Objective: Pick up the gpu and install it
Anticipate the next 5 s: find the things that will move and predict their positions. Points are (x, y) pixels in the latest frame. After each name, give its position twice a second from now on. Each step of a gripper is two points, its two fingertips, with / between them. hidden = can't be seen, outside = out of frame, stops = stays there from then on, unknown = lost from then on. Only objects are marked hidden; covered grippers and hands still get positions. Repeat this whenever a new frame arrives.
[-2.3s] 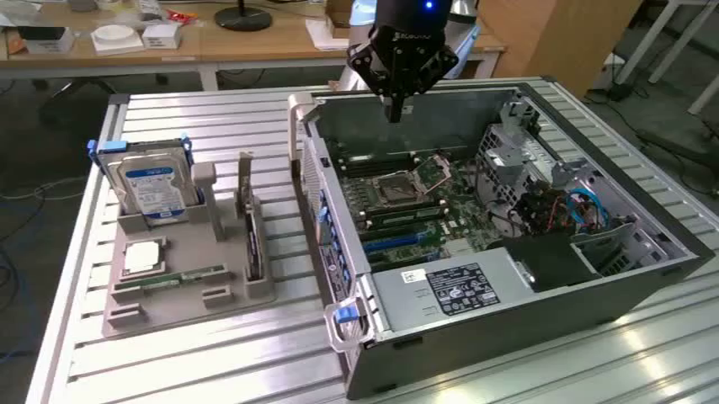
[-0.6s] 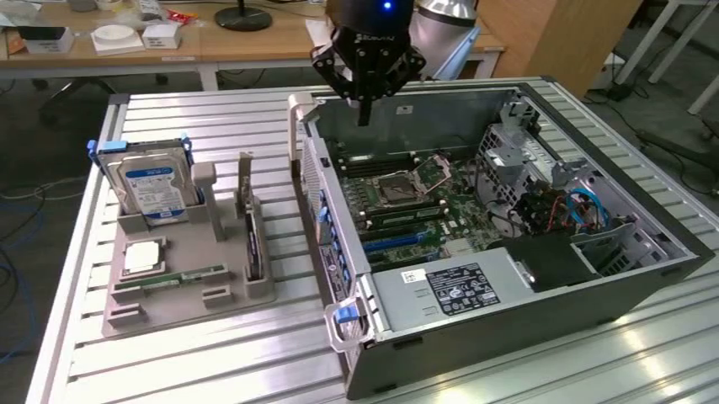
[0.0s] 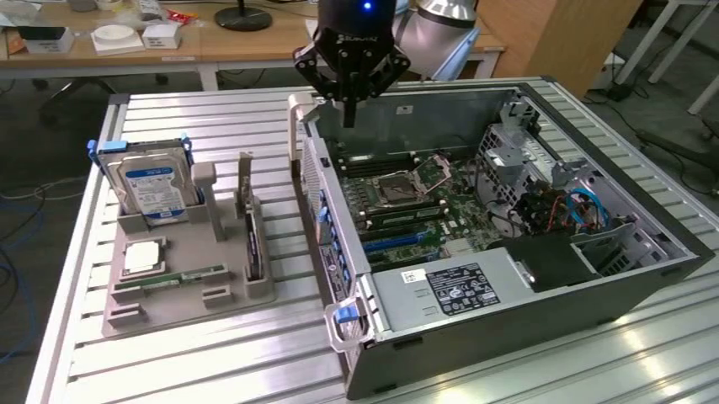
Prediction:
gripper: (348, 124)/(348, 124) (336, 126)/(336, 126) (323, 128)/(323, 128) (309, 129)/(309, 129) (295, 131)/(294, 131) (281, 133)/(281, 133) (268, 135)/(268, 135) (254, 137)/(254, 137) (240, 139)/(240, 139) (228, 140)/(228, 140) (226, 141)/(226, 141)

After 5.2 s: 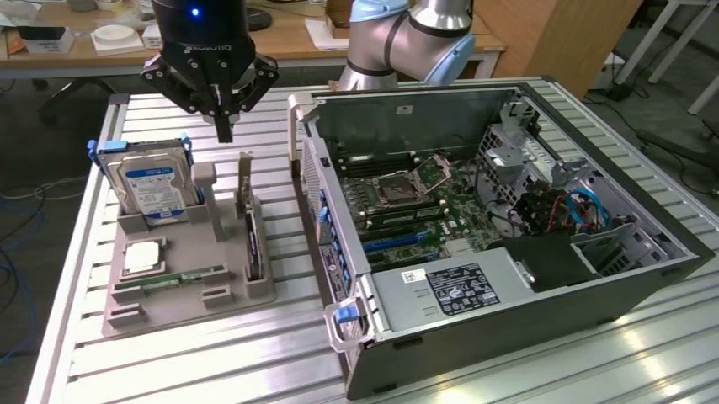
gripper: (226, 140)/(226, 141) (226, 140)/(226, 141) (227, 141)/(226, 141) (235, 140)/(218, 141) (245, 139)/(207, 140) (247, 138)/(203, 141) (248, 144)/(204, 148) (249, 152)/(205, 157) (252, 157)/(209, 162) (256, 162)/(214, 168) (258, 168)/(216, 174)

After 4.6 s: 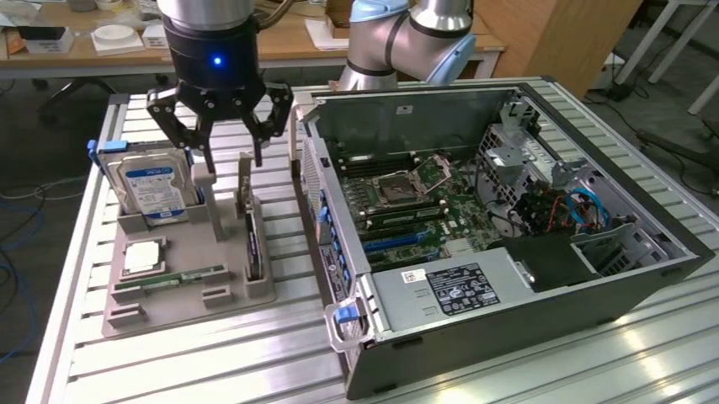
gripper: (256, 163)/(214, 169) (258, 169)/(217, 175) (259, 175)/(219, 182) (262, 187)/(221, 194) (264, 192)/(224, 199) (266, 196)/(227, 204) (267, 201)/(228, 208) (268, 206)/(229, 213) (268, 211)/(231, 218) (269, 215)/(232, 222) (269, 219)/(233, 226)

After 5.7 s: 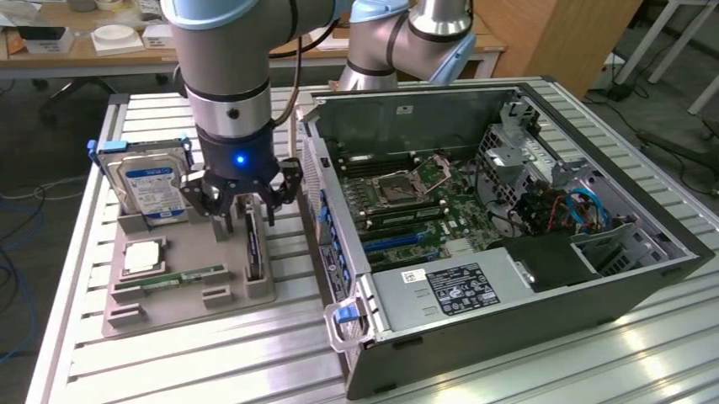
gripper: (270, 221)/(233, 228) (270, 224)/(234, 230) (271, 228)/(235, 234) (271, 232)/(236, 238) (270, 230)/(236, 236) (271, 231)/(236, 237) (271, 231)/(236, 237) (270, 231)/(236, 237) (264, 233)/(243, 236) stops

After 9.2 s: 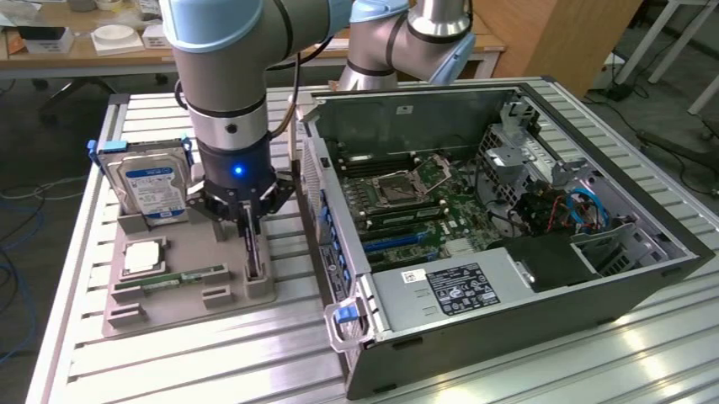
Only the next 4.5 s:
graphics card: (248, 226) (248, 226) (248, 226) (248, 225) (248, 224) (248, 221) (247, 217) (246, 213) (246, 208) (245, 205)
gripper: (256, 229)/(244, 231) (256, 229)/(244, 231) (256, 229)/(244, 231) (256, 229)/(244, 231) (256, 229)/(244, 231) (255, 227)/(244, 229) (255, 223)/(243, 225) (254, 218)/(242, 220) (253, 215)/(241, 217) (253, 211)/(240, 213)

